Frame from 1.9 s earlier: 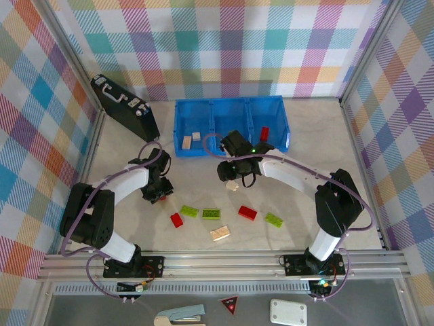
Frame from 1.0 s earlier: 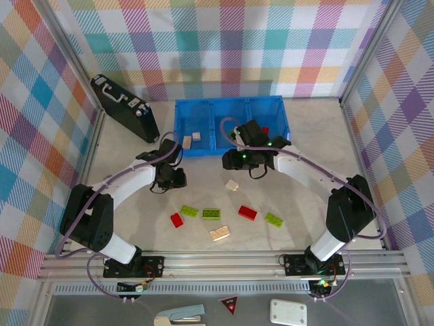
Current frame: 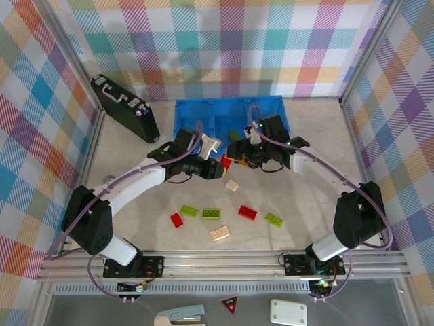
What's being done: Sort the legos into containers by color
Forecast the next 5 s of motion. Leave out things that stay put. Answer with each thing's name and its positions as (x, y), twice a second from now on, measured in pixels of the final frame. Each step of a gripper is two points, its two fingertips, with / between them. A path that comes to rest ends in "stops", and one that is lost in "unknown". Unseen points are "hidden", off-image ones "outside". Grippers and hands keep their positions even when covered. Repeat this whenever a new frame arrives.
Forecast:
red lego brick: (226, 162) (229, 165) (237, 157) (266, 132) (271, 130) (273, 137) stops
robot's left gripper: (221, 170)/(225, 172) (224, 171)/(228, 173) (217, 167)/(226, 170) (202, 163)/(213, 166) (191, 165)/(203, 168) (189, 166)/(201, 169) (189, 167)/(201, 170) (184, 176)/(196, 178) (185, 191)/(199, 192) (200, 205)/(220, 205) (203, 215)/(222, 216)
robot's right gripper: (226, 156)/(235, 161) (226, 159)/(232, 162) (236, 149)/(243, 152) (263, 128)/(271, 129) (268, 123)/(276, 123) (270, 132)/(278, 132) (268, 130)/(278, 130) (269, 130)/(279, 130) (269, 138)/(280, 139) (273, 140)/(284, 141) (274, 142)/(285, 143)

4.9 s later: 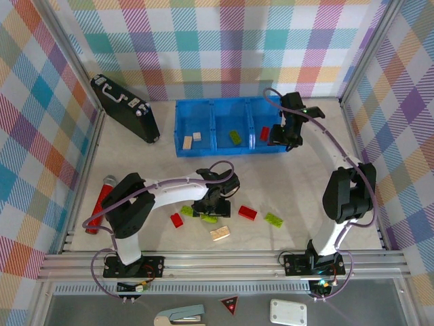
green lego brick: (210, 217) (212, 220) (212, 221) (213, 209) (218, 179) hidden hidden hidden hidden hidden hidden
robot's left gripper: (203, 215)/(223, 215) (202, 216)/(221, 217) (203, 220)/(220, 222) (206, 214)/(221, 216) (211, 179)/(226, 180) (223, 146)/(237, 149) (226, 133)/(235, 144) (223, 130)/(230, 142) (222, 129)/(230, 144) (219, 131)/(229, 144) (201, 133)/(215, 141)
robot's right gripper: (274, 142)/(285, 143) (274, 141)/(285, 142) (274, 142)/(285, 143) (274, 141)/(286, 142) (280, 151)/(291, 152) (283, 154)/(295, 155) (284, 155)/(296, 157) (284, 155)/(296, 157) (284, 155)/(296, 157) (281, 156)/(293, 157) (263, 165)/(274, 165)

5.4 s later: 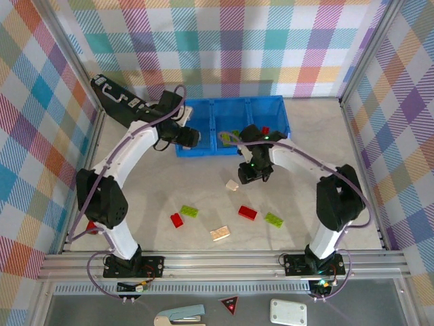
small cream lego brick: (232, 185) (232, 185) (232, 185) (233, 185) (231, 183) (221, 172) (210, 161) hidden hidden hidden hidden
robot's left gripper: (177, 137)/(193, 140) (148, 149)/(165, 149) (147, 148)/(164, 148) (147, 147)/(165, 147) (146, 147)/(163, 146) (145, 147)/(162, 146) stops
robot's right gripper: (244, 181)/(254, 177) (228, 182)/(237, 175) (226, 187)/(235, 179) (228, 188)/(235, 181) (228, 188)/(234, 182) (216, 176)/(222, 171) (200, 153)/(207, 150) (194, 141)/(201, 140) (194, 143)/(202, 142) (191, 143)/(202, 141) (195, 151)/(206, 147)

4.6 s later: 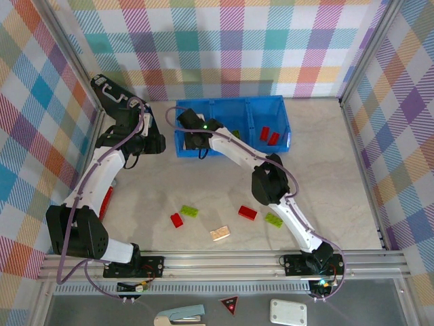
long red lego brick: (248, 213) (248, 213) (248, 213) (248, 213) (248, 213) (251, 213) (253, 214) (253, 215) (254, 216) (253, 199) (260, 170)
robot's right gripper: (191, 143)/(202, 142) (198, 157)/(209, 153) (211, 185)/(222, 180) (234, 206)/(244, 197) (238, 211)/(247, 201) (241, 215)/(248, 205) (242, 214)/(247, 207) (243, 214)/(248, 208) (245, 214)/(249, 210) (244, 200)/(248, 196) (259, 165)/(264, 164)

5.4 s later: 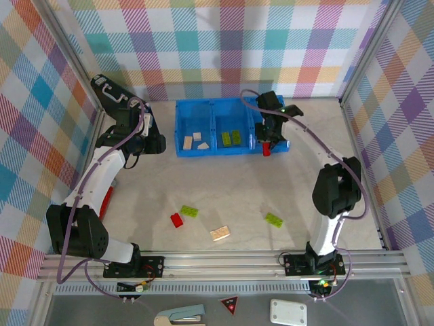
long red lego brick: (267, 148) (265, 131) (259, 129) (256, 134) stops
robot's left gripper: (144, 144)/(161, 144) (143, 145)/(160, 144) (143, 145)/(160, 145) (143, 145)/(160, 145) (146, 147)/(162, 146) (158, 161)/(174, 161) (175, 185)/(192, 188) (179, 203)/(197, 207) (180, 210)/(197, 213) stops
robot's right gripper: (264, 138)/(269, 138) (266, 118)/(270, 119) (258, 121)/(263, 122) (256, 122)/(264, 124) (257, 122)/(265, 124) (258, 130)/(266, 132) (262, 137)/(271, 138) (262, 142)/(272, 144) stops

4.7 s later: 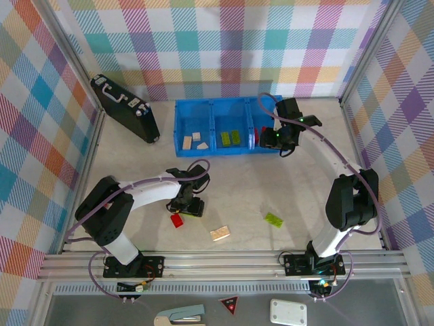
green lego brick: (189, 212) (191, 210) hidden hidden hidden hidden hidden hidden hidden hidden (231, 125)
robot's left gripper: (181, 211)/(196, 214) (184, 208)/(198, 211) (198, 187)/(213, 190) (219, 158)/(233, 159) (229, 137)/(242, 138) (228, 125)/(242, 125) (226, 122)/(239, 121) (225, 123)/(240, 122) (225, 117)/(241, 117) (222, 129)/(238, 131) (198, 142)/(214, 145)
robot's right gripper: (263, 144)/(273, 145) (265, 143)/(275, 144) (272, 150)/(283, 151) (278, 153)/(289, 154) (282, 153)/(293, 154) (283, 155)/(293, 156) (283, 157)/(293, 158) (283, 157)/(294, 159) (282, 160)/(292, 162) (272, 175)/(284, 177) (262, 197)/(278, 202)

